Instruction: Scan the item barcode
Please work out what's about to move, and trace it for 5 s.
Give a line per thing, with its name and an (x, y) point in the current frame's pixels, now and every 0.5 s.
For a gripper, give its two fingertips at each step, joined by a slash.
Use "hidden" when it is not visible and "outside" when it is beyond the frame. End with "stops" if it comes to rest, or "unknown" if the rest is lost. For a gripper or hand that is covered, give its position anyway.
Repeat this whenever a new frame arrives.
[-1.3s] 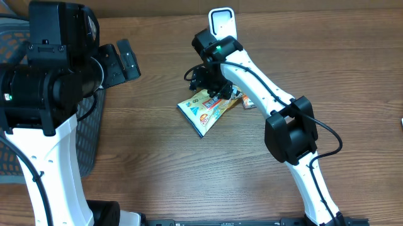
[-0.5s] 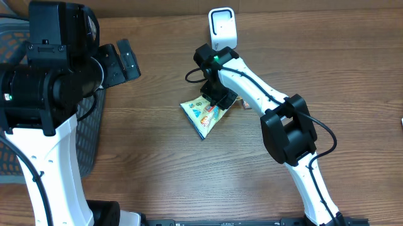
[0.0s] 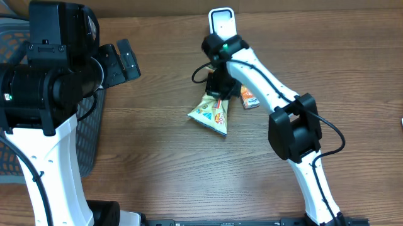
pale yellow snack bag: (215, 100) (211, 106) (208, 112) (204, 118) (204, 118) (204, 118) (204, 115) (208, 112) (210, 109) (211, 91) (226, 65)
robot's right gripper: (219, 99)/(220, 99) (211, 97)/(215, 98) (220, 106)/(226, 106) (190, 121)/(212, 109) (202, 124)/(219, 114) (187, 146)/(203, 131) (199, 141)/(214, 126) (206, 125)/(222, 111) (204, 114)/(220, 98) (222, 101)/(222, 101) (227, 65)/(227, 65)

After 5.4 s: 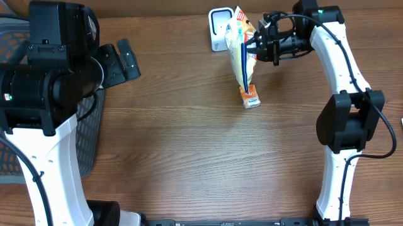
pale yellow snack bag: (241, 48) (225, 27) (213, 10) (218, 10) (222, 11) (225, 11) hidden hidden hidden hidden hidden
robot's right gripper: (239, 51)/(239, 52) (236, 16)/(236, 16) outside (249, 3)/(249, 3) (244, 4)/(244, 4) (243, 2)/(243, 2) outside outside outside (379, 27)/(385, 50) (255, 80)/(279, 82)

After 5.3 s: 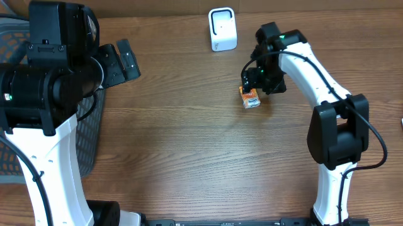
small orange packet: (249, 96) (249, 96) (250, 98) (239, 95) (236, 74) (236, 67) (235, 67) (235, 69) (236, 70) hidden hidden
robot's right gripper: (244, 93)/(267, 92) (254, 93)/(269, 95) (252, 103)/(261, 104) (246, 101)/(247, 101) (241, 79)/(241, 79) (241, 75)/(241, 75) (241, 75)/(241, 75) (239, 88)/(239, 88) (246, 38)/(247, 38) (240, 11)/(240, 11) (245, 6)/(245, 6)

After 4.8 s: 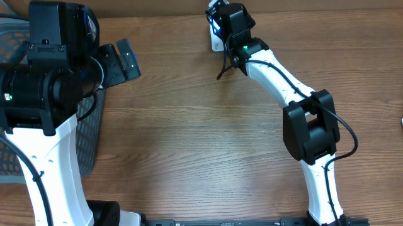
small orange packet: hidden hidden (380, 50) (387, 72) (393, 93) (394, 97) stops
robot's right gripper: (235, 15)/(235, 15) (303, 9)/(303, 9) (392, 82)/(392, 82) (396, 89)/outside outside (363, 94)/(388, 121) (342, 118)/(369, 141) (340, 127)/(369, 150) (327, 127)/(359, 142) (297, 131)/(328, 126) (294, 129)/(324, 122)

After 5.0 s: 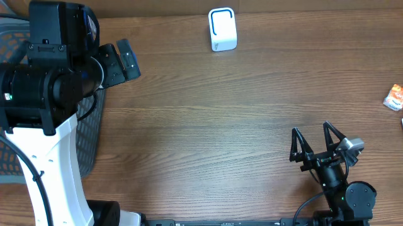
robot's left gripper: (90, 72)/(133, 59) (90, 72)/(133, 59) (90, 72)/(133, 59) (90, 72)/(133, 59) (90, 72)/(133, 59) (90, 72)/(133, 59) (95, 75)/(136, 61) (106, 94)/(144, 84) (129, 128)/(160, 128) (124, 134)/(153, 130) (120, 124)/(157, 129)

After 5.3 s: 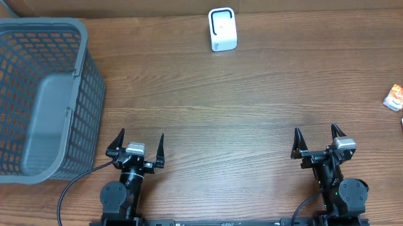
robot's left gripper: (125, 130)/(159, 135) (117, 132)/(152, 133) (107, 135)/(142, 131) stops

